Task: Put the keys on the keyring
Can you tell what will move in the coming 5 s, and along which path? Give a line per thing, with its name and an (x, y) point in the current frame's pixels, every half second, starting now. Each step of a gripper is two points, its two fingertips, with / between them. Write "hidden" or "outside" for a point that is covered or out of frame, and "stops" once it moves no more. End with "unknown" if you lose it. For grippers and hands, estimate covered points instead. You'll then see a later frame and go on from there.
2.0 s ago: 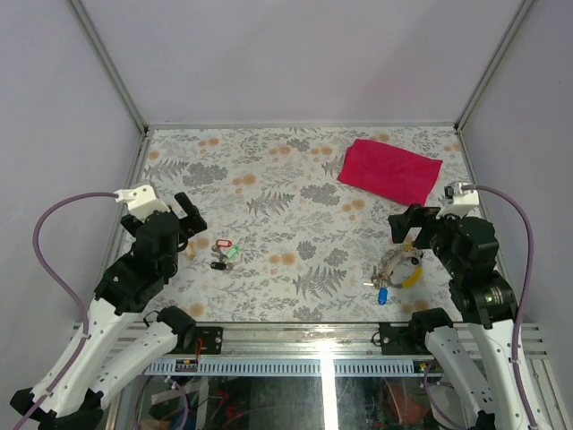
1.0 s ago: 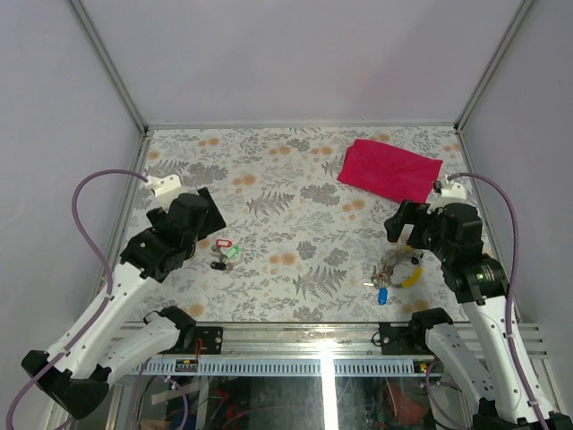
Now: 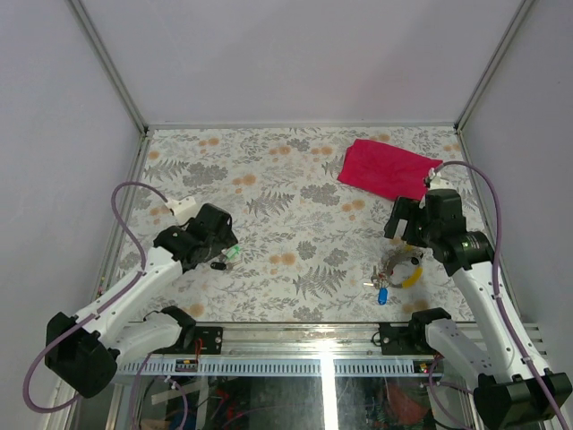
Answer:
large metal keyring with yellow handle and tagged keys: (399, 268) (399, 268) (399, 268) (399, 268) (395, 265) (381, 259) (358, 253) (344, 247) (344, 248) (346, 250) (357, 262)
robot's left gripper: (199, 256)/(227, 239) (207, 239)/(237, 227) (200, 232)/(232, 223) stops
robot's right gripper: (387, 228)/(418, 234) (385, 244)/(414, 253) (379, 253)/(405, 268) (375, 250)/(400, 265) (371, 245)/(395, 259) (355, 244)/(376, 258) (319, 240)/(340, 251) (321, 238)/(347, 237) (327, 256)/(353, 251) (332, 259)/(359, 256) (343, 270)/(372, 270)

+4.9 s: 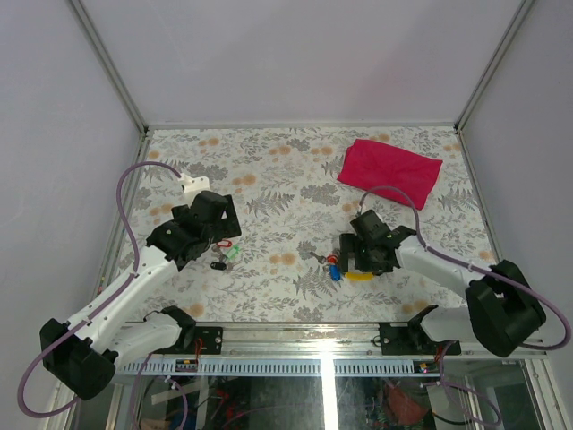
large metal keyring with yellow handle and tagged keys: (357, 262) (357, 262) (357, 262) (357, 262) (357, 262) (355, 261) (355, 261) (355, 261) (337, 266) stops
robot's right gripper: (343, 270)/(372, 270) (336, 261)/(358, 259) (341, 274)/(359, 269) (342, 275)/(358, 269) (338, 275)/(355, 268) (324, 266)/(345, 259) (330, 271)/(350, 266) (328, 270)/(340, 266) (311, 272)/(318, 269) (308, 272)/(319, 268) (315, 277)/(324, 272)

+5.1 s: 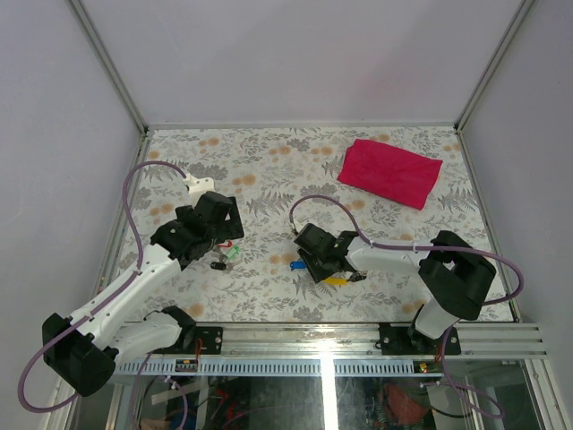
large metal keyring with yellow handle and tagged keys: (335, 266) (326, 268) (325, 267) (323, 267) (323, 267) (325, 266) (326, 265) (328, 264) (325, 263) (321, 264) (315, 263)
robot's left gripper: (203, 232)/(236, 226) (203, 232)/(236, 226) (203, 232)/(236, 226) (200, 231)/(233, 224) (200, 231)/(233, 224) (204, 232)/(236, 224) (233, 241)/(260, 234) (268, 250)/(290, 248) (291, 261)/(307, 261) (303, 255)/(311, 255) (309, 250)/(309, 250)
robot's right gripper: (316, 277)/(324, 272) (307, 272)/(311, 271) (296, 269)/(310, 263) (299, 275)/(310, 266) (303, 277)/(310, 271) (304, 274)/(308, 272) (306, 262)/(310, 261) (309, 252)/(313, 252) (307, 247)/(311, 249) (304, 246)/(308, 248) (304, 239)/(312, 243)

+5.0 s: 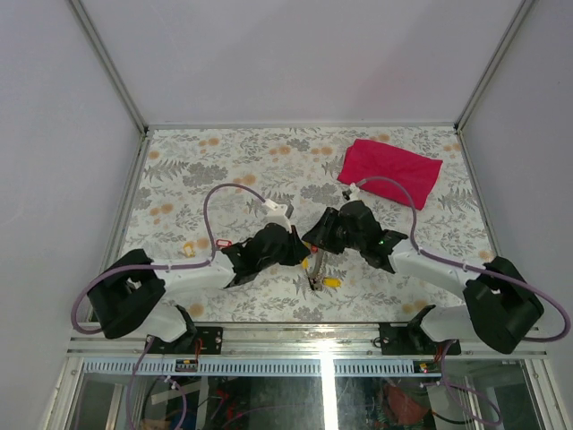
large metal keyring with yellow handle and tagged keys: (314, 262) (302, 244) (279, 251) (266, 255) (267, 254) (278, 255) (290, 257) (303, 258) (303, 262) (298, 268) (298, 270)
robot's left gripper: (308, 249)/(308, 249) (300, 238)/(301, 238) (281, 240)/(282, 241) (279, 257)/(279, 257) (271, 246)/(271, 247) (279, 236)/(280, 236) (289, 238)/(290, 238) (297, 251)/(297, 251) (293, 254)/(293, 254) (289, 262)/(289, 263) (289, 263)/(289, 264)
robot's right gripper: (303, 238)/(313, 242) (327, 225)/(344, 224) (339, 238)/(356, 227) (342, 240)/(359, 230) (343, 243)/(359, 233) (332, 244)/(347, 231) (338, 248)/(345, 231) (342, 259)/(347, 242) (337, 261)/(342, 234) (319, 254)/(320, 236) (312, 255)/(313, 244)

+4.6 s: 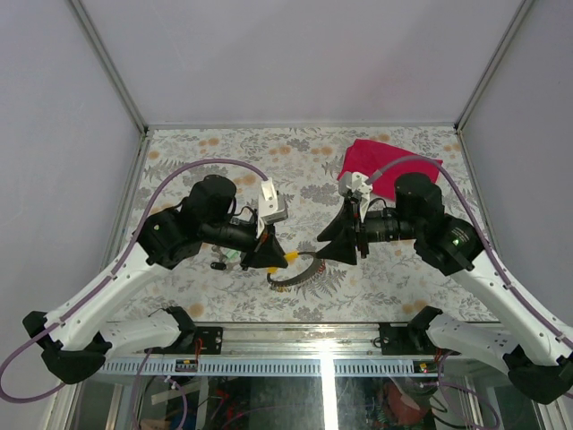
large metal keyring with yellow handle and tagged keys: (297, 270) (298, 270) (299, 268) (301, 261) (303, 254) (303, 254) (303, 255) (303, 260) (303, 265) (298, 247) (295, 252)
robot's left gripper: (289, 263)/(289, 264) (289, 263)/(289, 264) (290, 262)/(290, 263) (280, 230)/(287, 252) (283, 221)/(297, 245) (295, 224)/(302, 236) (300, 230)/(303, 235) (295, 238)/(298, 242) (299, 246)/(302, 251) (297, 226)/(299, 231) (298, 231)/(299, 236)
robot's right gripper: (316, 254)/(318, 239) (310, 255)/(311, 244) (307, 254)/(307, 253) (310, 249)/(310, 249) (317, 233)/(317, 233) (318, 234)/(318, 234) (318, 232)/(319, 231) (332, 227)/(338, 218) (342, 243)/(347, 229) (337, 254)/(339, 242) (329, 248)/(329, 238)

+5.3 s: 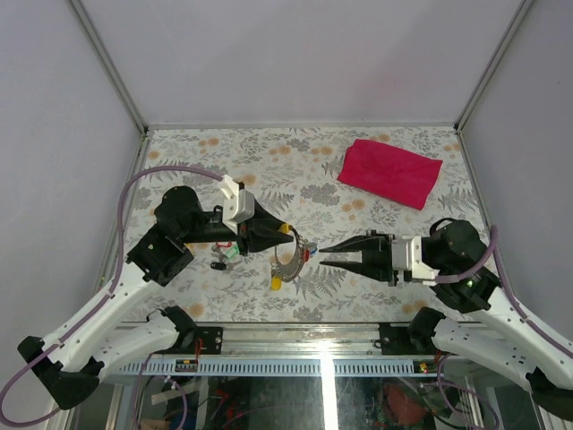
large metal keyring with yellow handle and tagged keys: (291, 255) (282, 260) (281, 262) (279, 265) stops
robot's left gripper: (294, 230)/(294, 236) (287, 232)/(287, 238) (285, 237)/(285, 243) stops
robot's right gripper: (319, 260)/(319, 250) (302, 267)/(301, 258) (298, 267)/(298, 259) (299, 267)/(298, 262) (295, 275)/(295, 271) (291, 272)/(290, 268) (290, 267)/(289, 262) (292, 263)/(292, 256) stops

